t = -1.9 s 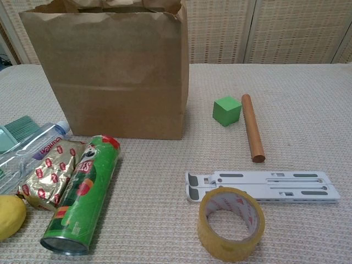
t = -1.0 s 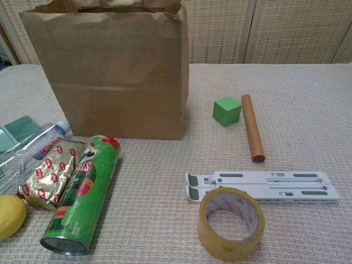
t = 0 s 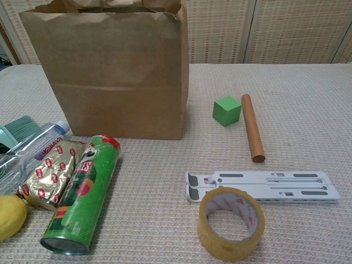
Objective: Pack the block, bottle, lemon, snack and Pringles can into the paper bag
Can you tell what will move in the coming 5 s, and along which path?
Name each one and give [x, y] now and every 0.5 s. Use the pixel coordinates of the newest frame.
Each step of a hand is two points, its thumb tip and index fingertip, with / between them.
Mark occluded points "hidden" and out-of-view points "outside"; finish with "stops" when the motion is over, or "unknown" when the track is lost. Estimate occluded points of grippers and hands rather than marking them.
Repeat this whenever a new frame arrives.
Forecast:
brown paper bag: [113, 67] [113, 67] [113, 67] [113, 67] [113, 67] [112, 67] [108, 66] [54, 57] [83, 57] [114, 61] [114, 59]
green block: [0, 174] hidden hidden hidden [88, 5] hidden hidden hidden hidden hidden hidden
left robot hand: [0, 182]/[9, 150] outside outside outside [66, 13]/[93, 3] [60, 13]/[83, 5] [17, 15]/[32, 5] outside [3, 38]/[13, 25] [31, 32]/[63, 14] outside

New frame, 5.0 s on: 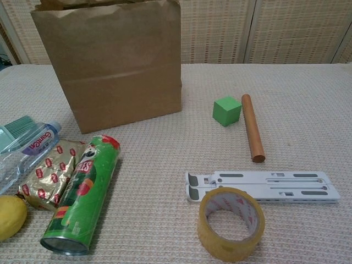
clear plastic bottle: [23, 157] [23, 157] [23, 157] [24, 157] [25, 157] [21, 158] [5, 123] hidden [1, 12] hidden [108, 5]
yellow lemon: [7, 217] [7, 217] [7, 217] [7, 217] [8, 219] [9, 221] [12, 225] stops
left robot hand: outside outside outside [0, 179]/[29, 161] [2, 179]/[43, 161] [4, 181]/[40, 169] [1, 153]/[13, 146] outside outside outside [85, 12]/[105, 7]

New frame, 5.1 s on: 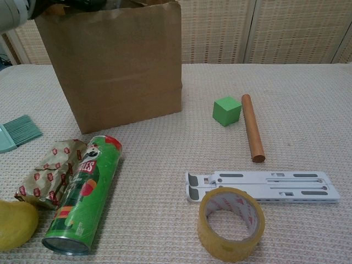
left robot hand: [85, 12]/[105, 7] [47, 0]/[65, 2] outside outside outside [0, 220]/[8, 195] [0, 224]/[21, 197] [0, 224]/[36, 194] [0, 226]/[39, 197] [1, 228]/[43, 201] [2, 228]/[41, 204]

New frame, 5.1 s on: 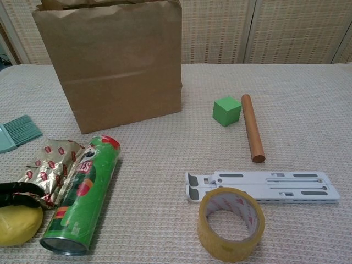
yellow lemon: [16, 223] [8, 164] [1, 78] hidden [92, 1] hidden hidden hidden hidden hidden hidden
gold foil snack packet: [49, 173] [37, 164] stops
left robot hand: [3, 228]/[40, 205] [0, 173]/[21, 145] outside outside [69, 6]/[92, 2] [58, 11]/[77, 8] outside outside [0, 182]/[19, 140] [4, 193]/[34, 148] [21, 189]/[52, 148]

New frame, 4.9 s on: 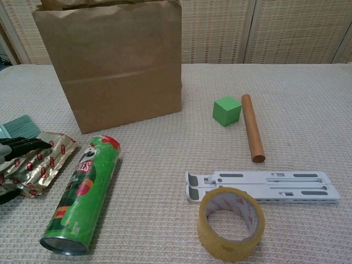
gold foil snack packet: [37, 164] [34, 158] [3, 124] hidden [32, 4] [82, 2] [92, 5] hidden hidden hidden hidden
left robot hand: [20, 191]/[52, 146] [22, 181]/[51, 152] outside outside outside outside [70, 9]/[93, 1] outside outside [0, 151]/[51, 135] [25, 201]/[83, 203]

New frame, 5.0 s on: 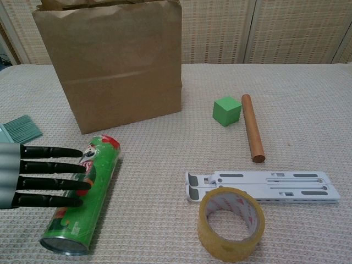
green Pringles can: [83, 196] [83, 196] [82, 198] [52, 192] [12, 112] hidden [19, 4] hidden [114, 5] hidden hidden
left robot hand: [25, 201]/[83, 203] [48, 210]/[104, 215] [56, 215]/[110, 222] [32, 212]/[84, 217] [5, 124]/[48, 121] outside outside outside [89, 12]/[108, 4] [52, 7]/[69, 1] outside

